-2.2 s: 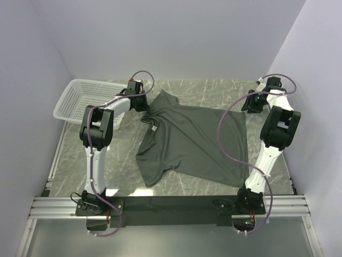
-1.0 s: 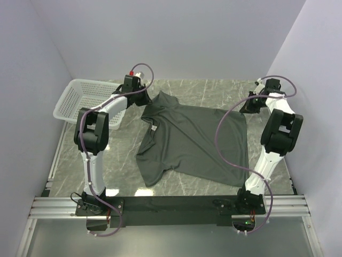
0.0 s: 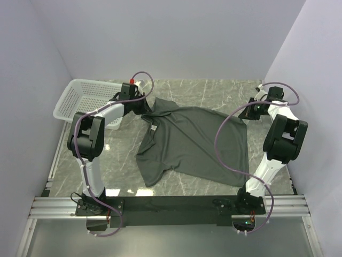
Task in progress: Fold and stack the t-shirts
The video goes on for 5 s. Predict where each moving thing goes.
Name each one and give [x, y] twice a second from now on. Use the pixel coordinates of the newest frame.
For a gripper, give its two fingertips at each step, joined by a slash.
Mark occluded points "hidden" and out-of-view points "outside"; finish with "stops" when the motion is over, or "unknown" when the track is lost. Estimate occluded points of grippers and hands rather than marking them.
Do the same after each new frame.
dark grey t-shirt: [192, 141] [192, 143] [192, 145] [192, 147] [192, 147] [192, 147] [192, 146] [196, 133] [200, 112] [185, 86] [190, 127]
robot's left gripper: [152, 112]/[152, 112] [151, 114]/[151, 114] [148, 122]/[150, 122] [151, 101]/[158, 100] [153, 109]/[160, 108] [156, 107]/[161, 106] [159, 104]/[159, 104] [151, 69]/[151, 69] [134, 50]/[134, 50] [59, 11]/[59, 11] [104, 22]/[104, 22]
robot's right gripper: [239, 117]/[239, 117] [242, 122]/[242, 122] [245, 128]/[245, 128] [244, 129]/[244, 129] [243, 129]/[243, 129] [243, 129]/[243, 129] [243, 129]/[243, 129] [252, 114]/[252, 114] [274, 76]/[274, 76] [306, 67]/[306, 67] [288, 71]/[288, 71]

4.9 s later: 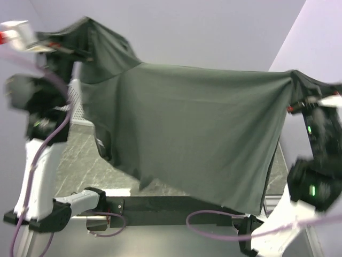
dark grey t-shirt: [191, 123] [184, 147] [181, 146] [182, 141] [182, 142] [182, 143] [182, 143] [182, 145] [182, 146] stops
robot's left gripper: [90, 17]/[90, 17] [151, 82]/[151, 82] [156, 86]/[156, 86] [155, 83]/[155, 83] [157, 85]/[157, 85] [155, 93]/[155, 93] [153, 96]/[153, 96] [151, 98]/[151, 98] [149, 104]/[149, 104] [147, 103]/[147, 103] [148, 107]/[148, 107]
robot's right gripper: [295, 67]/[295, 67] [245, 114]/[245, 114] [243, 112]/[243, 112] [243, 108]/[243, 108] [239, 109]/[239, 109] [237, 112]/[237, 112] [239, 114]/[239, 114] [240, 115]/[240, 115] stops

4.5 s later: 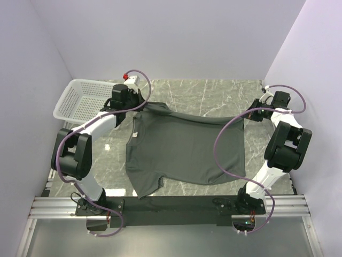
robot's left gripper: [147, 103]/[147, 103] [148, 107]/[148, 107] [148, 110]/[148, 110] [148, 113]/[148, 113] [149, 114]/[149, 114] [149, 115]/[149, 115] [145, 117]/[150, 117] [147, 100]/[161, 103] [149, 112]/[160, 114] [151, 117]/[160, 121] [160, 124]/[165, 124]
robot's right gripper: [242, 116]/[242, 116] [242, 117]/[242, 117] [242, 118]/[242, 118] [242, 120]/[242, 120] [242, 123]/[242, 123] [242, 124]/[242, 124] [240, 128]/[243, 129] [256, 98]/[269, 101] [243, 114]/[254, 118] [241, 117]/[252, 121] [240, 119]/[251, 123]

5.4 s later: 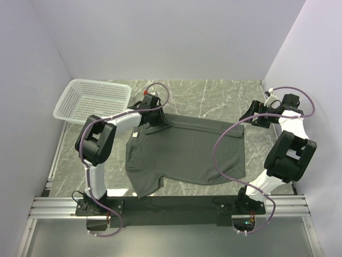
robot's left gripper: [162, 124]/[167, 122] [165, 120]/[165, 120] [165, 120]/[165, 120] [164, 126]/[165, 126] [155, 134]/[162, 133] [146, 141]/[154, 140] [145, 140]/[154, 139] [149, 139]/[155, 139] [150, 137]/[151, 137] [150, 138]/[150, 138] [146, 136]/[146, 136]
robot's right gripper: [240, 120]/[251, 123] [240, 120]/[251, 123] [240, 120]/[251, 123] [240, 120]/[251, 123] [240, 120]/[251, 123] [242, 124]/[254, 127] [238, 132]/[246, 134] [238, 132]/[245, 135] [238, 134]/[243, 136] [238, 136]/[241, 137] [241, 135]/[241, 135]

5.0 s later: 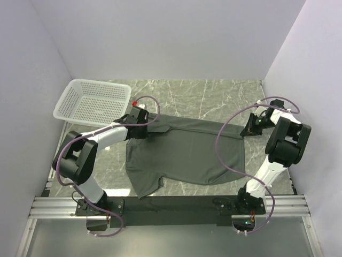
dark grey t-shirt: [182, 150] [182, 150] [182, 150] [182, 150] [182, 150] [182, 150] [182, 150] [183, 150] [189, 145] [194, 139] [194, 139]
robot's left gripper: [146, 136]/[146, 136] [145, 136]/[145, 136] [139, 129]/[149, 128] [141, 117]/[148, 115] [140, 113]/[146, 111] [143, 114]/[143, 114] [142, 114]/[142, 114] [141, 115]/[141, 115] [145, 104]/[145, 104] [142, 103]/[148, 102] [136, 103]/[146, 101]
robot's right gripper: [241, 135]/[241, 135] [244, 132]/[244, 132] [242, 130]/[247, 131] [242, 124]/[247, 126] [241, 124]/[246, 126] [241, 122]/[246, 125] [238, 125]/[242, 127] [241, 125]/[241, 125] [247, 111]/[247, 111] [246, 105]/[253, 108] [243, 114]/[254, 115]

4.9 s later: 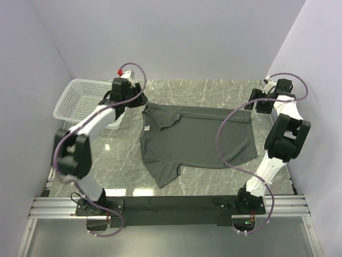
robot's left gripper: [140, 101]/[147, 100] [131, 134]/[143, 129] [143, 163]/[152, 157] [146, 169]/[155, 165] [154, 183]/[162, 179] [160, 184]/[160, 184] [160, 167]/[160, 167] [160, 166]/[160, 166] [160, 167]/[160, 167] [159, 168]/[159, 168] [157, 159]/[157, 159]
robot's right gripper: [245, 109]/[256, 111] [234, 149]/[240, 139] [229, 166]/[232, 155] [232, 168]/[235, 157] [233, 167]/[236, 157] [234, 167]/[237, 157] [244, 162]/[246, 153] [245, 162]/[245, 151] [248, 156]/[249, 147] [248, 153]/[248, 151] [247, 152]/[247, 152]

